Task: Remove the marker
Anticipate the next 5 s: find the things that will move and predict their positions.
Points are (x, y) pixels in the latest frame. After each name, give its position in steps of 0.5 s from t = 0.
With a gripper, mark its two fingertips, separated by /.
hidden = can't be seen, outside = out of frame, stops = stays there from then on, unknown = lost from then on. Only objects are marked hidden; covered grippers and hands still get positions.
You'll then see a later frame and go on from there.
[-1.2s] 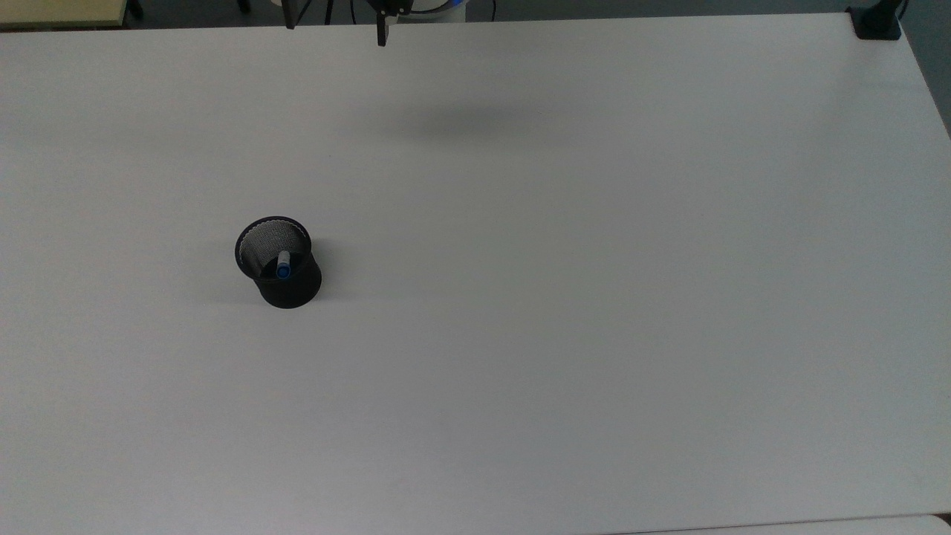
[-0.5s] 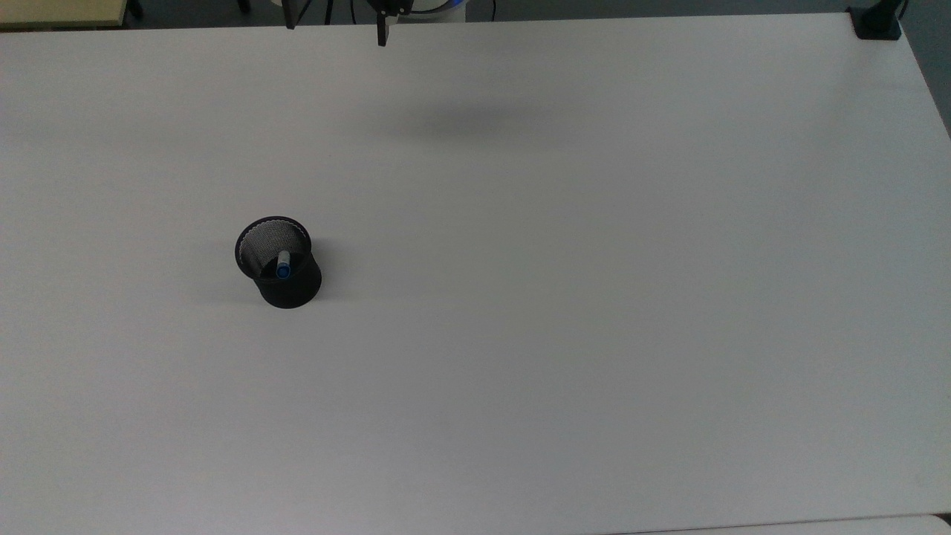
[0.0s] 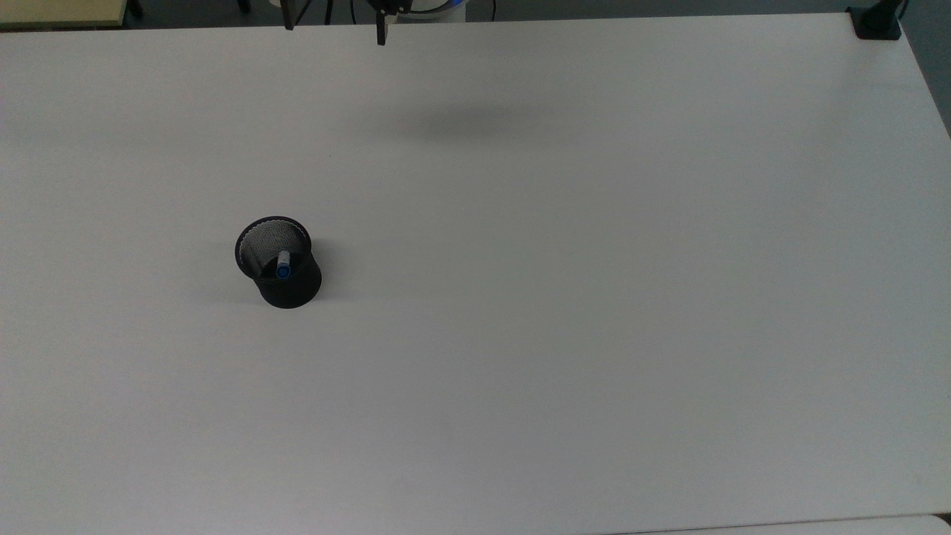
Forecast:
blue-capped marker: (284, 265) (284, 265) (284, 265) (284, 265) (284, 265) (281, 265) (277, 259) (265, 187) (342, 105) (458, 147) (487, 178)
gripper: (295, 26)/(378, 39) (220, 59)/(306, 60) (184, 183)/(270, 185) (217, 244)/(287, 246) (246, 276)/(308, 279) (271, 283)/(290, 284) (271, 281)/(285, 282) (244, 209)/(260, 211) (342, 130)/(357, 131) (453, 187)/(466, 190) (480, 212)/(491, 215)

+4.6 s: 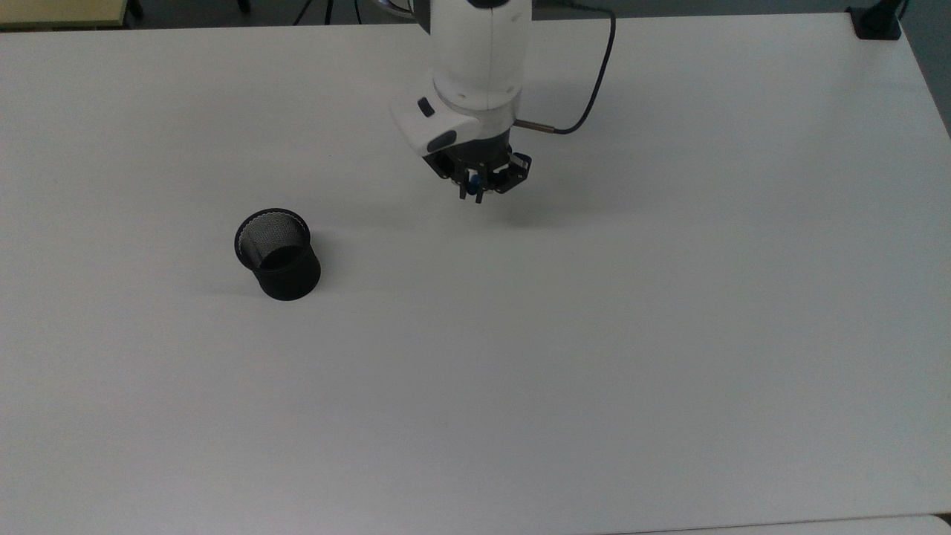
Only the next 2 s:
blue-capped marker: (477, 155) (491, 188) (492, 189) (484, 187) (474, 184)
gripper: (469, 196)/(481, 199) (478, 215)/(495, 220) (453, 196)/(517, 217) (382, 90)/(453, 121) (306, 14)/(382, 40)

